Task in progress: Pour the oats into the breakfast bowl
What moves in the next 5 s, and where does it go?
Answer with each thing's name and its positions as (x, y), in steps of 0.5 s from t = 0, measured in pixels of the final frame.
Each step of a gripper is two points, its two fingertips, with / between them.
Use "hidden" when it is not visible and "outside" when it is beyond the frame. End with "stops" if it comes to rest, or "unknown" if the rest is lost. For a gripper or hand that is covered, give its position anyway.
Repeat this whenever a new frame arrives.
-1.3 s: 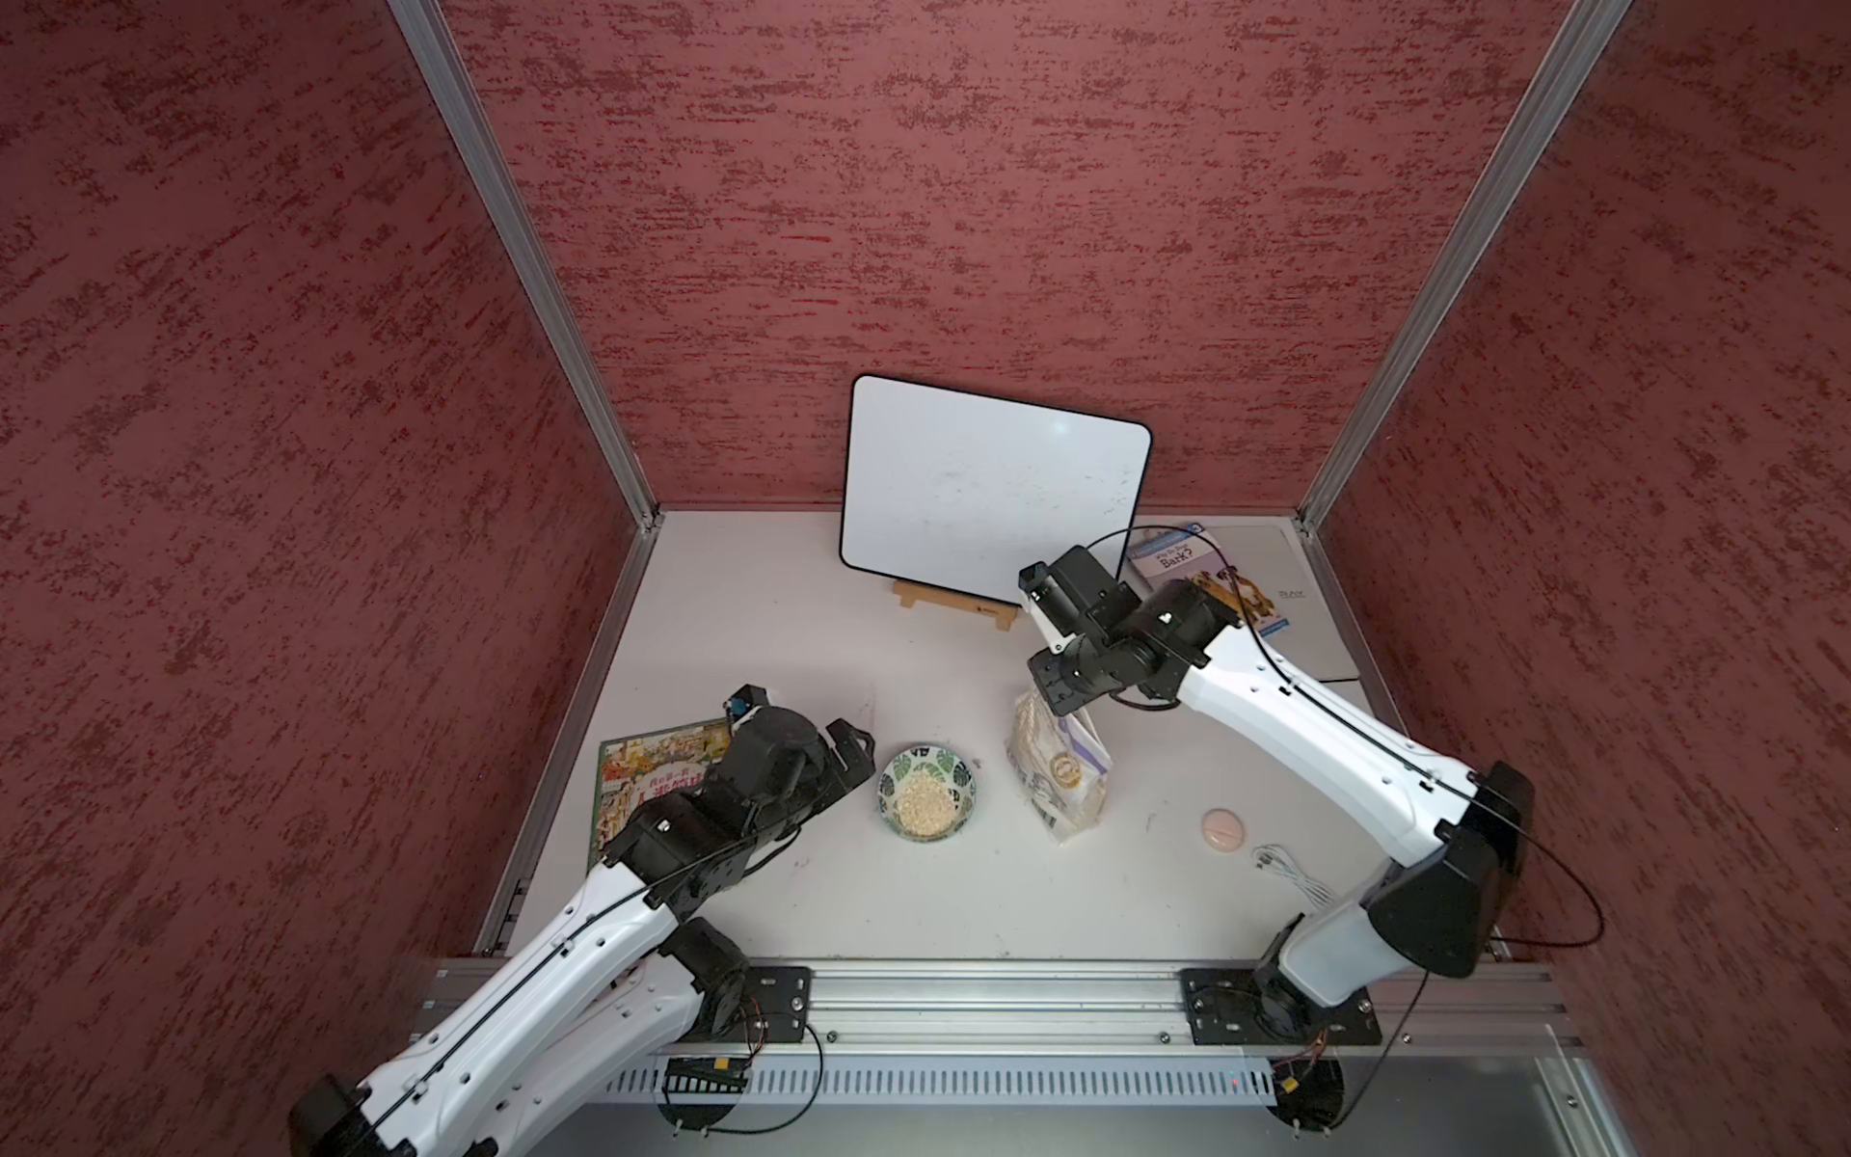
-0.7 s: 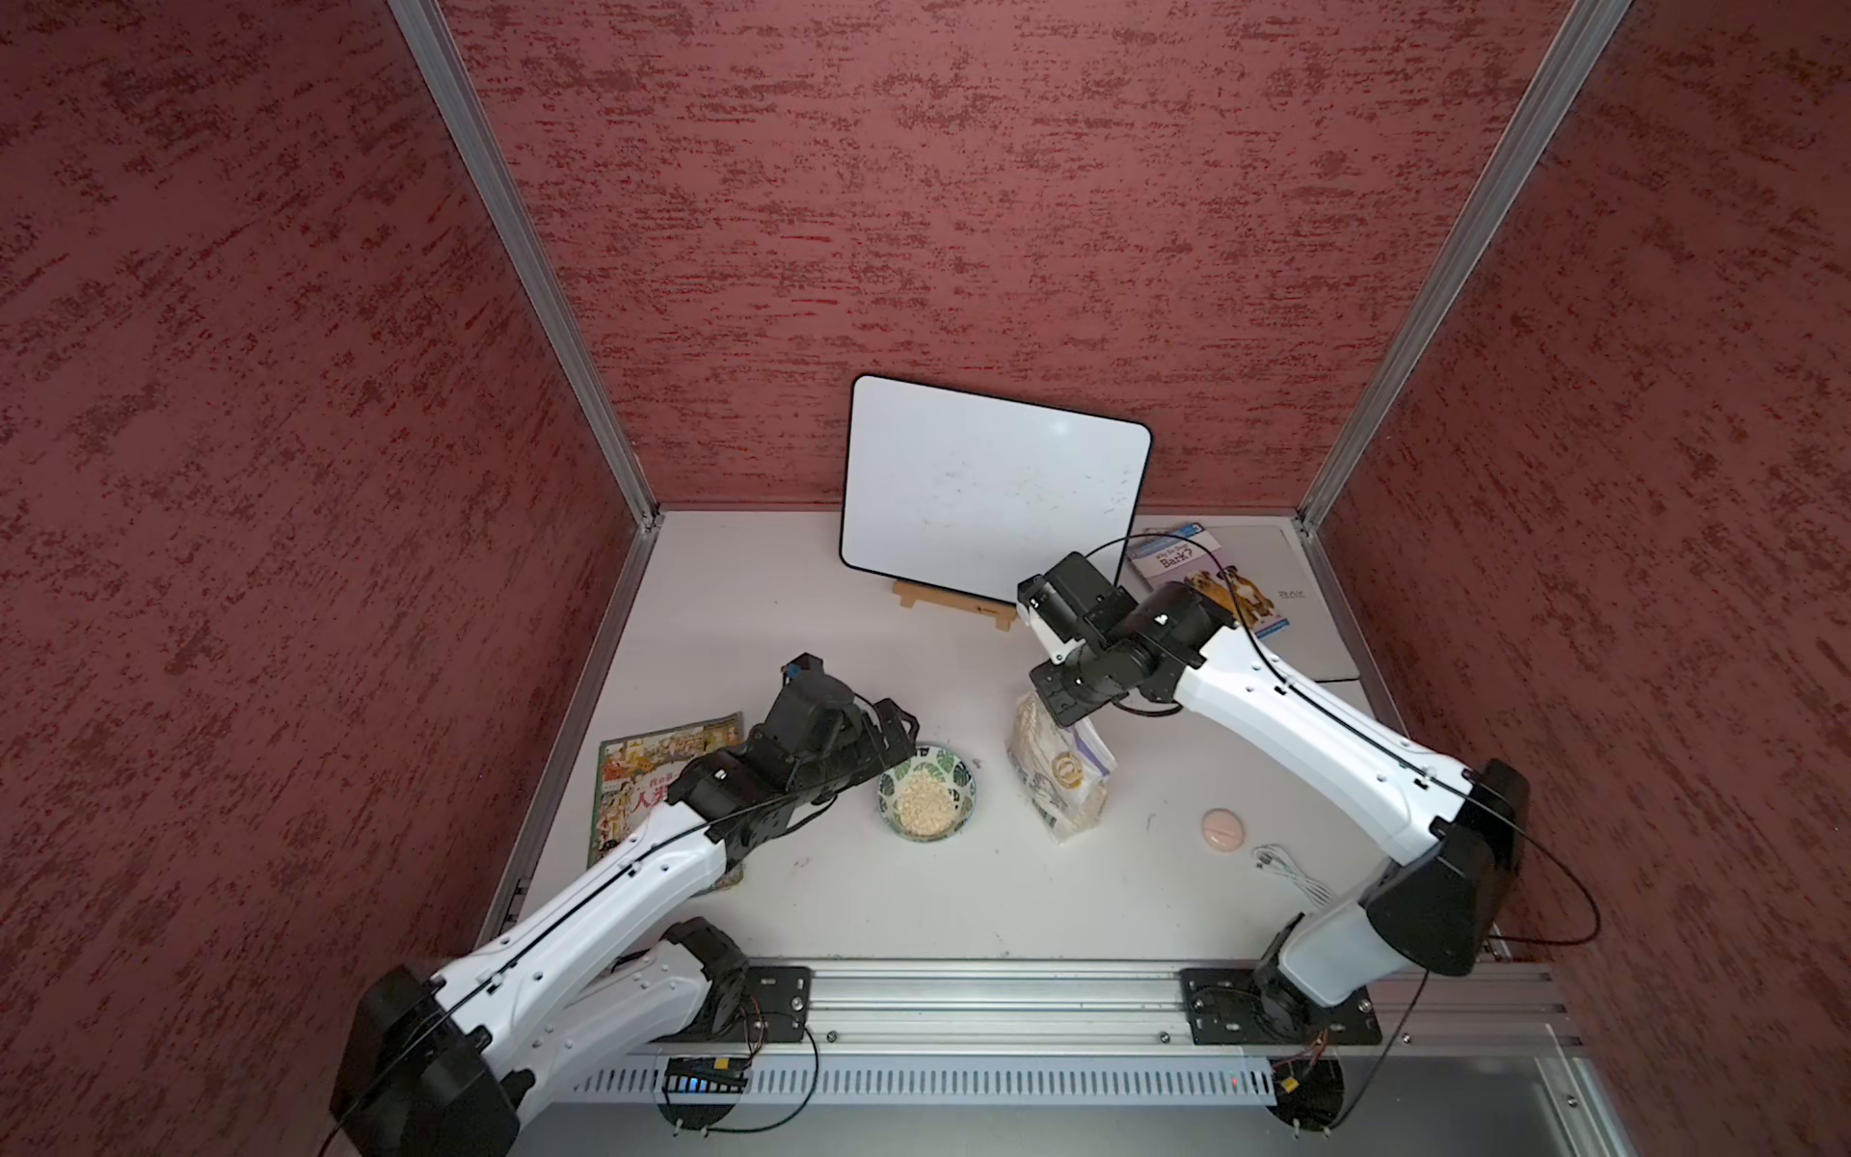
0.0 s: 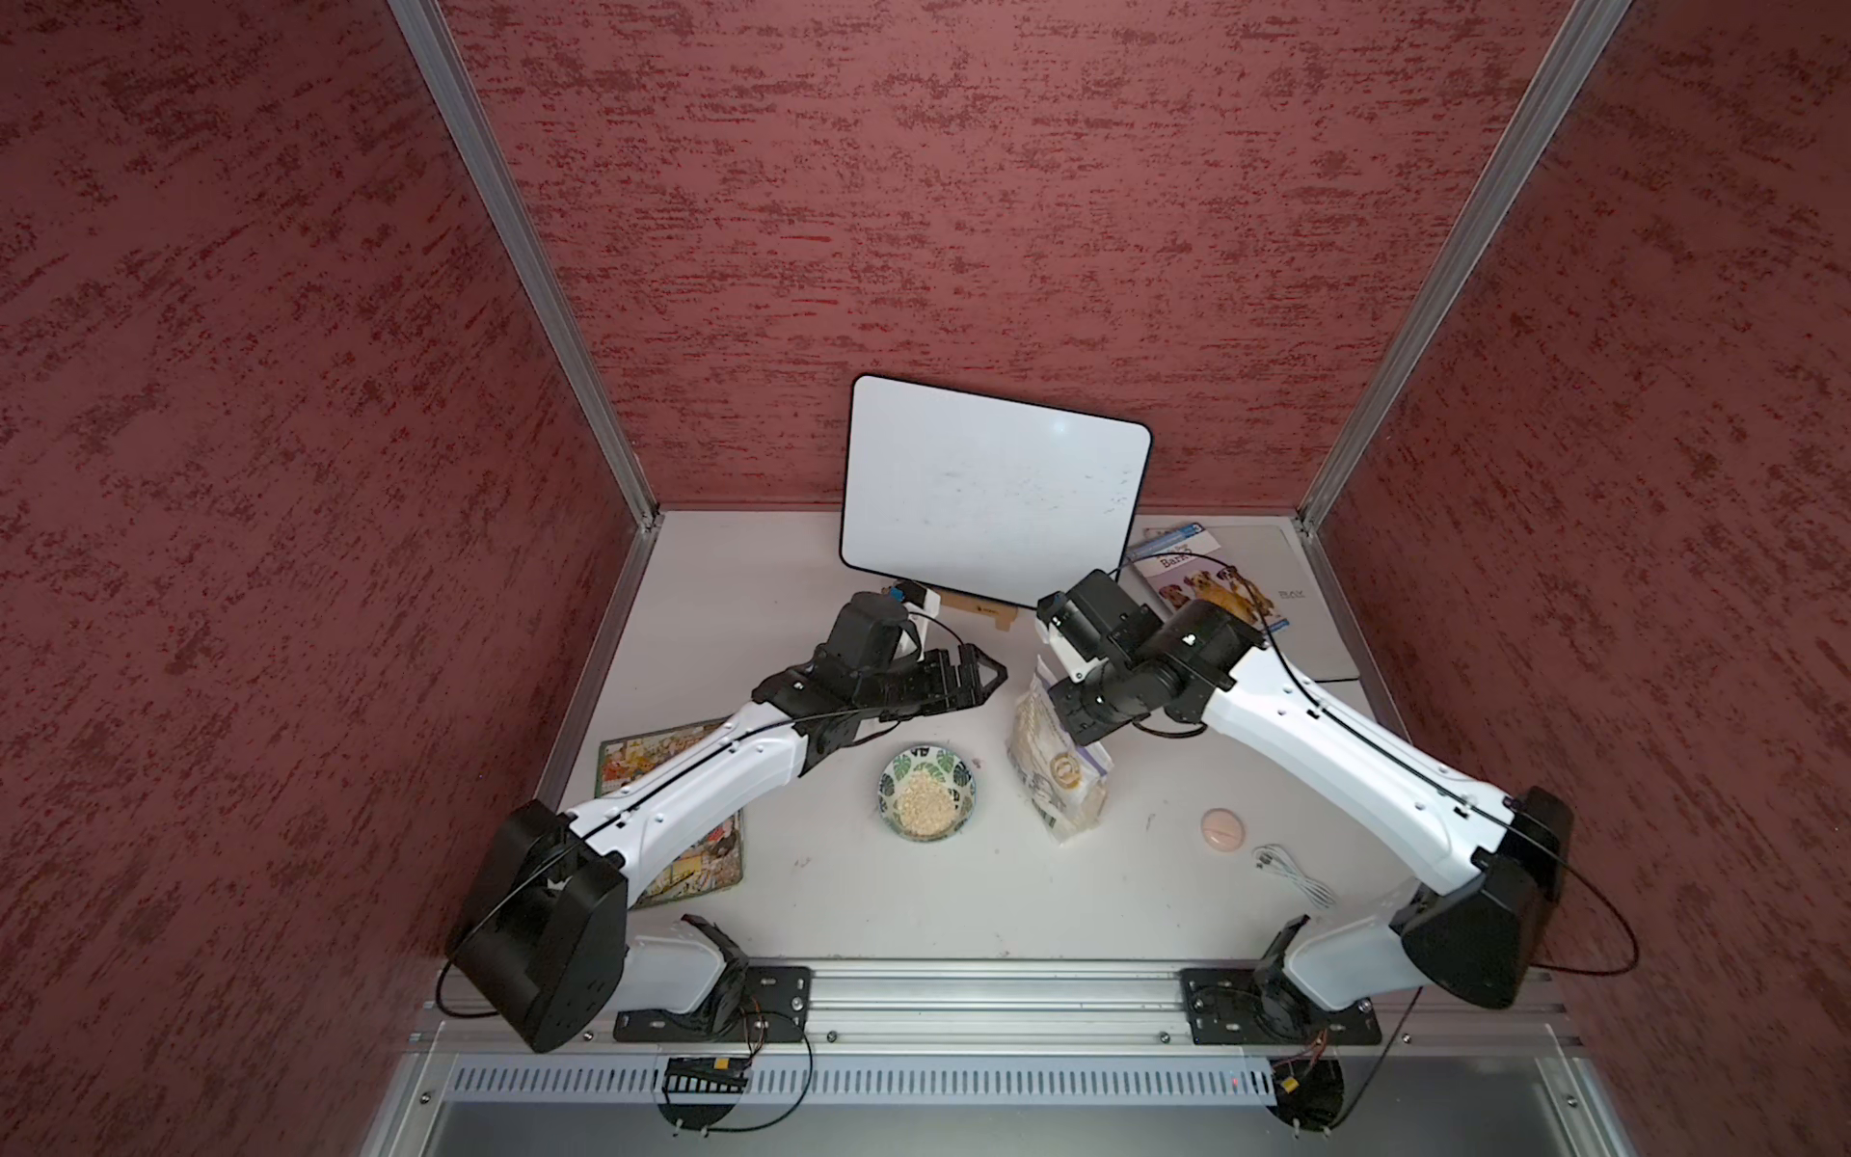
robot's left gripper: (951, 686)/(1005, 674) (944, 699)/(997, 687) (938, 698)/(991, 686) (928, 700)/(983, 689) (889, 692)/(951, 683) (834, 681)/(906, 676) (780, 653)/(860, 644) (733, 645)/(810, 637) (724, 663)/(797, 656) (716, 651)/(786, 645) (716, 647)/(784, 640)
robot's right gripper: (1067, 714)/(1084, 705) (1070, 716)/(1086, 708) (1084, 736)/(1102, 728) (1091, 738)/(1093, 737) (1090, 756)/(1109, 748) (1075, 754)/(1125, 734) (1131, 705)/(1211, 697) (1182, 660)/(1263, 664) (1177, 650)/(1251, 649) stops

